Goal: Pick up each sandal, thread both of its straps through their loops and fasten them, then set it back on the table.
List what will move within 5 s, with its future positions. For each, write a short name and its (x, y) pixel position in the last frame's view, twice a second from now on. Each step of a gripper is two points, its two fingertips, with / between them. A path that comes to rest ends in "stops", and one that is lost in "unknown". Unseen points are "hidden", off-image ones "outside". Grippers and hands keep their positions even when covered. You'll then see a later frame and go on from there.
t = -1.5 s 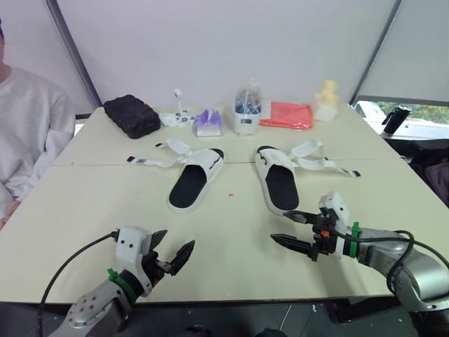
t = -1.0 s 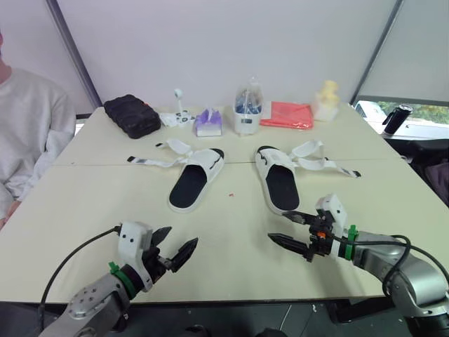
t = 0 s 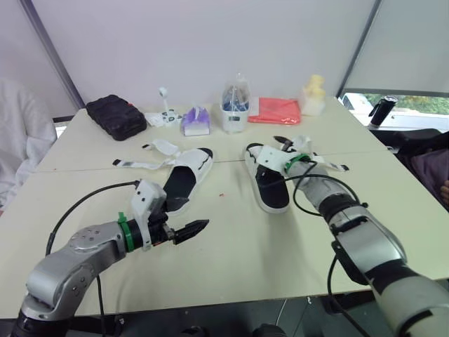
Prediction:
white and black sandal: (269, 176) (266, 196) (262, 217) (263, 228) (263, 225) (264, 225) (271, 228) stops
left gripper: (189, 200)/(209, 220) (186, 205)/(207, 225) (182, 211)/(205, 229) (192, 214)/(210, 239) (215, 216)/(220, 232) (233, 221)/(235, 227) (229, 219)/(231, 222) (223, 223)/(225, 226) (233, 233)/(234, 236) (244, 223)/(246, 226) (243, 222)/(245, 225)
right gripper: (274, 137)/(258, 156) (260, 176)/(250, 183) (246, 214)/(243, 210) (247, 219)/(244, 216) (283, 188)/(287, 211) (305, 148)/(289, 154) (279, 153)/(281, 163) (267, 160)/(281, 175) (267, 160)/(280, 175) (259, 161)/(270, 172) (254, 164)/(257, 166)

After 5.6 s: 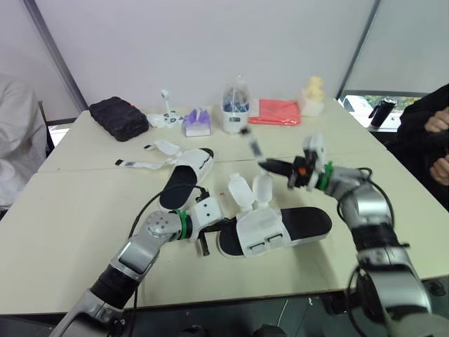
white and black sandal: (272, 226) (271, 227) (271, 229) (271, 229) (272, 230) (272, 230) (273, 230) (274, 230) (277, 233) stops
left gripper: (240, 220)/(241, 224) (240, 214)/(241, 218) (241, 206)/(243, 209) (240, 211)/(241, 214) (239, 216)/(241, 219) (240, 220)/(242, 224) (242, 222)/(244, 226) (243, 223)/(244, 226) (243, 223)/(244, 227) (243, 225)/(244, 228) (245, 229)/(246, 232)
right gripper: (257, 163)/(260, 165) (268, 183)/(269, 201) (298, 148)/(286, 178) (262, 188)/(259, 200) (243, 209)/(245, 211) (253, 206)/(255, 208) (263, 210)/(265, 212) (266, 218)/(267, 220) (267, 225)/(269, 227) (268, 228)/(270, 230) (263, 218)/(264, 219)

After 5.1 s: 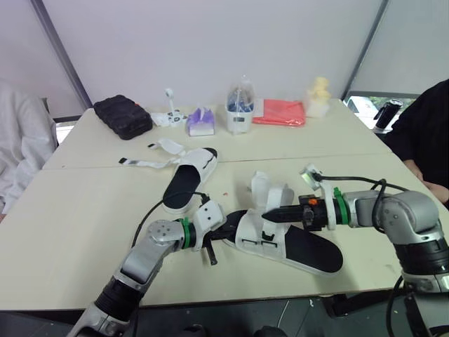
white and black sandal: (279, 235) (281, 237) (283, 244) (286, 251) (287, 250) (286, 245) (285, 240) stops
left gripper: (245, 230)/(246, 233) (245, 230)/(247, 233) (245, 231)/(247, 235) (245, 235)/(246, 239) (246, 243)/(247, 247) (247, 253)/(249, 257) (248, 263)/(250, 267) (253, 254)/(254, 257) (258, 239)/(259, 242) stops
right gripper: (262, 216)/(263, 217) (264, 226)/(266, 227) (265, 234)/(267, 236) (266, 244)/(268, 246) (272, 252)/(273, 256) (281, 256)/(280, 264) (291, 261)/(286, 272) (286, 263)/(281, 271) (279, 264)/(272, 269) (281, 259)/(280, 261) (298, 312)/(297, 315)

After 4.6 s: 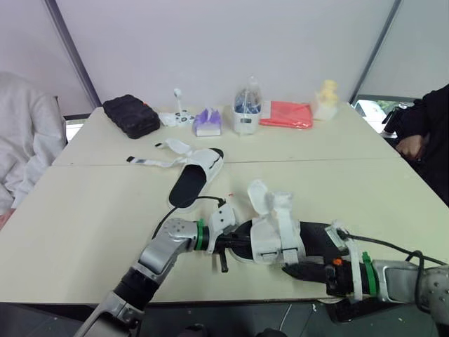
right gripper: (283, 267)/(282, 270) (302, 323)/(301, 326) (308, 326)/(307, 329) (310, 305)/(309, 309) (289, 244)/(288, 247) (272, 202)/(271, 204) (280, 201)/(279, 204) (283, 187)/(276, 194) (278, 192)/(274, 197) (272, 196)/(271, 200) (267, 200)/(268, 202)

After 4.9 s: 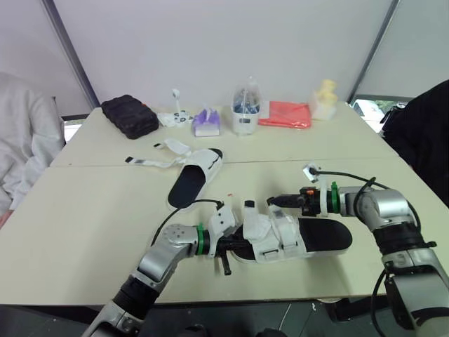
right gripper: (268, 200)/(269, 202) (262, 199)/(260, 204) (257, 198)/(251, 205) (251, 197)/(242, 206) (240, 206)/(240, 209) (246, 175)/(247, 177) (261, 143)/(261, 146) (265, 175)/(266, 177) (268, 247)/(268, 250) (287, 281)/(286, 298) (301, 248)/(294, 258)

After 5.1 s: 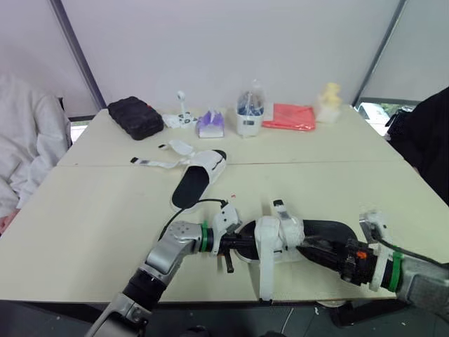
white and black sandal: (293, 241) (295, 240) (298, 239) (299, 237) (299, 236) (298, 236) (299, 235) (299, 234) (299, 234) (302, 237) (303, 237)
left gripper: (264, 240)/(265, 244) (267, 247)/(267, 250) (270, 253)/(270, 257) (272, 252)/(272, 256) stops
right gripper: (303, 239)/(295, 246) (306, 236)/(300, 243) (308, 233)/(305, 239) (311, 253)/(309, 262) (292, 266)/(286, 277) (270, 270)/(266, 275) (268, 247)/(266, 249) (275, 228)/(275, 230) (280, 230)/(281, 232) (277, 233)/(278, 235) (276, 232)/(277, 234)

